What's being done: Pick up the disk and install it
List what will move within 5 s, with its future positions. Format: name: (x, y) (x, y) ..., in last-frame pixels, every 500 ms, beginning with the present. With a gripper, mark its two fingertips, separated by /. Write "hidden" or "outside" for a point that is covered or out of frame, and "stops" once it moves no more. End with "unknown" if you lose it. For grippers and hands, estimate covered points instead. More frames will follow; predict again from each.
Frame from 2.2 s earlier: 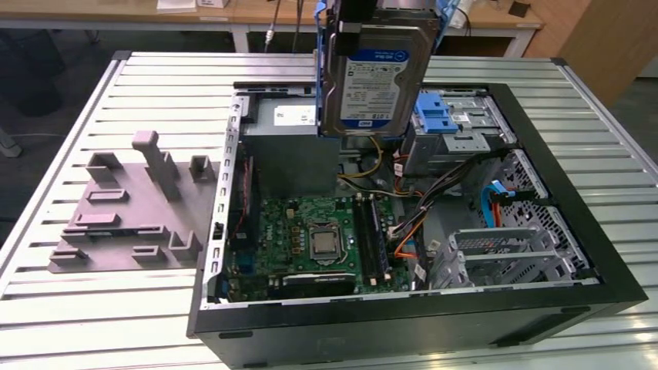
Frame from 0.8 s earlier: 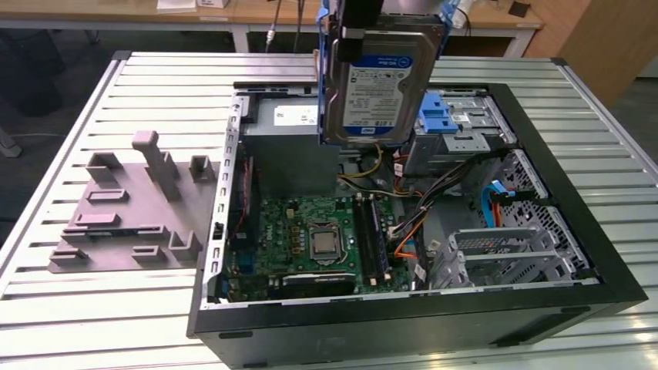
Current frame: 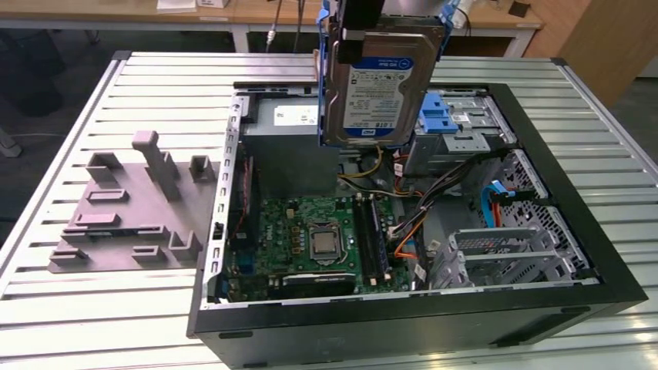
hard disk in blue caddy: (379, 83) (380, 84) (381, 86) (381, 92) (383, 94) (385, 95) (387, 96) (389, 100) (390, 105) (397, 110) (407, 121)
gripper: (347, 46)/(350, 62) (347, 47)/(350, 62) (348, 50)/(351, 65) (349, 56)/(352, 72) (349, 56)/(352, 72) (353, 56)/(356, 72) (354, 57)/(357, 74) (355, 61)/(358, 77) (356, 67)/(360, 84) (365, 72)/(369, 90) (375, 81)/(380, 99)

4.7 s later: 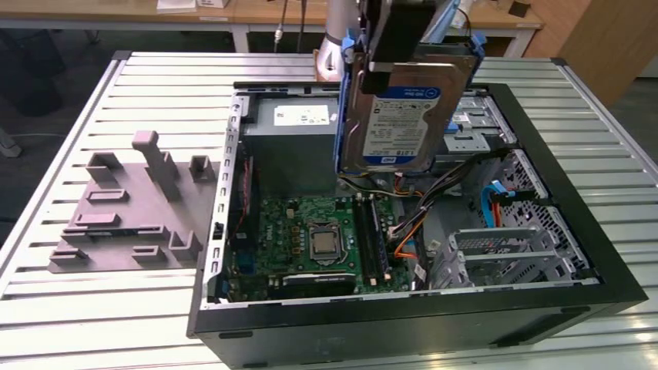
hard disk in blue caddy: (403, 112) (409, 126) (415, 136) (422, 139) (424, 140) (425, 140) (426, 141) (431, 148) (438, 161) (447, 177) (460, 180)
gripper: (371, 74)/(376, 91) (377, 88)/(382, 107) (381, 98)/(386, 118) (388, 100)/(394, 120) (389, 100)/(395, 120) (389, 100)/(395, 120) (390, 102)/(396, 122) (392, 110)/(398, 131) (406, 116)/(413, 138) (411, 134)/(418, 158) (425, 140)/(433, 164)

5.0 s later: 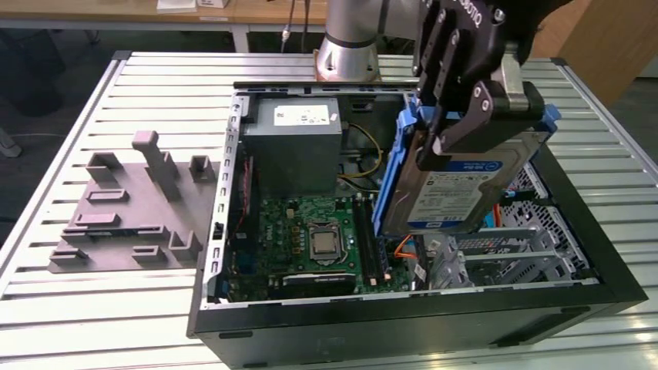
hard disk in blue caddy: (460, 180) (465, 184) (475, 188) (486, 192) (494, 193) (502, 193) (510, 194) (517, 194) (522, 194) (527, 194) (533, 194)
gripper: (425, 140)/(433, 164) (430, 143)/(439, 167) (436, 149)/(445, 173) (449, 153)/(459, 178) (461, 155)/(471, 179) (475, 156)/(486, 180) (482, 156)/(493, 180) (482, 156)/(494, 180) (490, 156)/(502, 180) (499, 156)/(512, 180) (503, 156)/(516, 180)

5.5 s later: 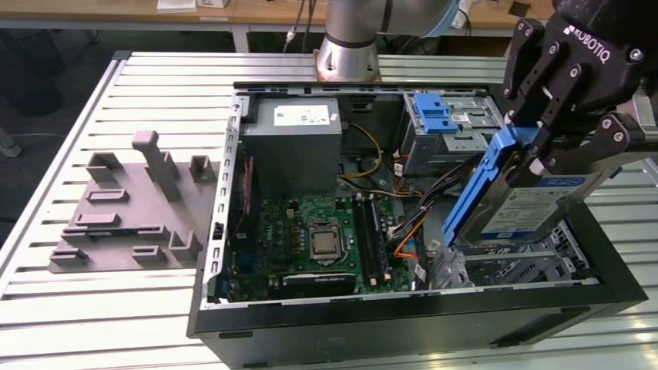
hard disk in blue caddy: (538, 194) (543, 195) (546, 195) (549, 196) (550, 197) (550, 199) (549, 200) (549, 202) (548, 205) (545, 207) (542, 209)
gripper: (506, 156)/(519, 180) (512, 157)/(525, 181) (514, 157)/(528, 181) (518, 158)/(532, 182) (521, 160)/(535, 183) (524, 161)/(537, 185) (523, 163)/(537, 187) (521, 166)/(535, 189) (519, 169)/(532, 192) (517, 172)/(530, 195) (515, 174)/(528, 197)

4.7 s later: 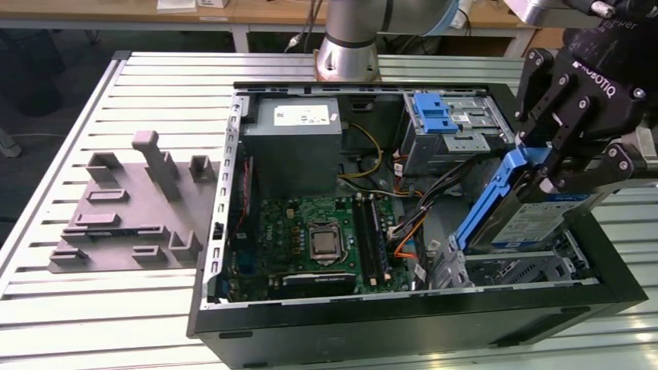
hard disk in blue caddy: (544, 208) (541, 210) (539, 213) (536, 215) (533, 217) (531, 220) (529, 222) (527, 224) (525, 226) (522, 228) (519, 231)
gripper: (516, 173)/(529, 196) (514, 175)/(527, 198) (512, 178)/(524, 201) (510, 181)/(522, 204) (508, 185)/(519, 207) (505, 188)/(516, 211) (503, 191)/(514, 214) (500, 195)/(511, 217) (498, 198)/(508, 220) (494, 203)/(504, 225) (491, 207)/(501, 229)

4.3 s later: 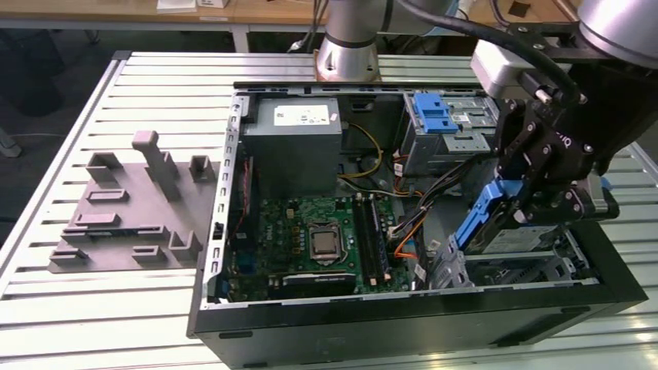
hard disk in blue caddy: (523, 227) (520, 230) (517, 233) (515, 236) (514, 238) (512, 241) (511, 242) (510, 243) (509, 244) (505, 249) (501, 254)
gripper: (496, 200)/(507, 222) (492, 206)/(502, 228) (490, 209)/(499, 231) (487, 212)/(497, 234) (485, 215)/(494, 237) (483, 218)/(492, 240) (481, 221)/(490, 242) stops

